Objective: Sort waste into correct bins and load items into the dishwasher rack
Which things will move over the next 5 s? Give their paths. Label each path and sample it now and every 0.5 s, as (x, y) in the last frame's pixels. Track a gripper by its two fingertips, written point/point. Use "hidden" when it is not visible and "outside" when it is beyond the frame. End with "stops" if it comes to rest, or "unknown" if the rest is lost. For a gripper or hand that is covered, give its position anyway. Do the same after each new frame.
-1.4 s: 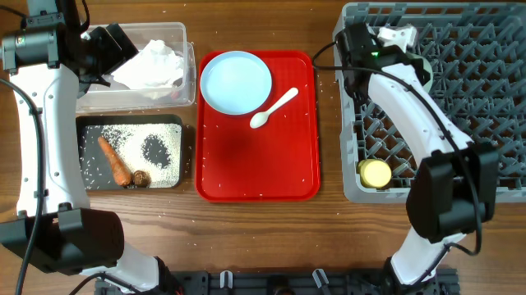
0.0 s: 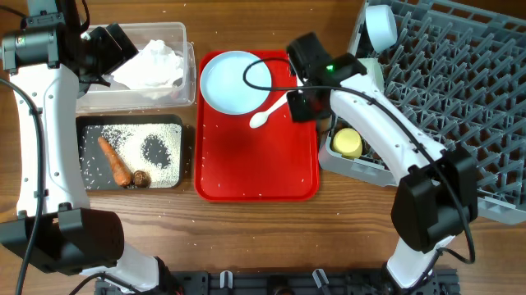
light blue plate: (236, 83) (236, 83) (236, 83) (236, 83) (236, 83) (277, 37) (436, 49) (417, 61) stops
pale green bowl: (367, 80) (368, 85) (368, 92) (368, 98) stops
light blue bowl: (381, 28) (377, 31) (372, 37) (367, 41) stops
yellow cup: (348, 143) (352, 149) (359, 158) (364, 165) hidden (364, 165) stops
robot's right gripper: (302, 114)/(309, 112) (329, 143)/(336, 142) (338, 146)/(346, 144) (251, 38)/(281, 36) (267, 91)/(268, 92) (318, 42)/(318, 42) (491, 51)/(492, 51) (418, 43)/(458, 49) (257, 112)/(279, 117) (252, 128)/(263, 132) (263, 114)/(274, 118)

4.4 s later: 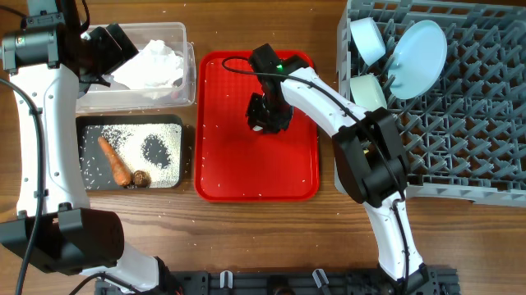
white plastic spoon: (274, 109) (266, 111) (259, 112) (373, 139) (408, 158) (403, 162) stops
robot's left gripper: (92, 77)/(130, 50) (92, 77)/(130, 50) (92, 77)/(130, 50) (92, 77)/(130, 50) (92, 77)/(130, 50) (92, 78)/(130, 51) (93, 78)/(130, 51) (93, 78)/(130, 51) (103, 73)/(140, 52) (116, 155)/(152, 143) (129, 162)/(164, 152)
robot's right gripper: (252, 128)/(263, 132) (263, 116)/(275, 120) (258, 120)/(260, 120) (426, 114)/(428, 115) (407, 133)/(434, 149) (431, 122)/(491, 132) (378, 152)/(422, 152) stops

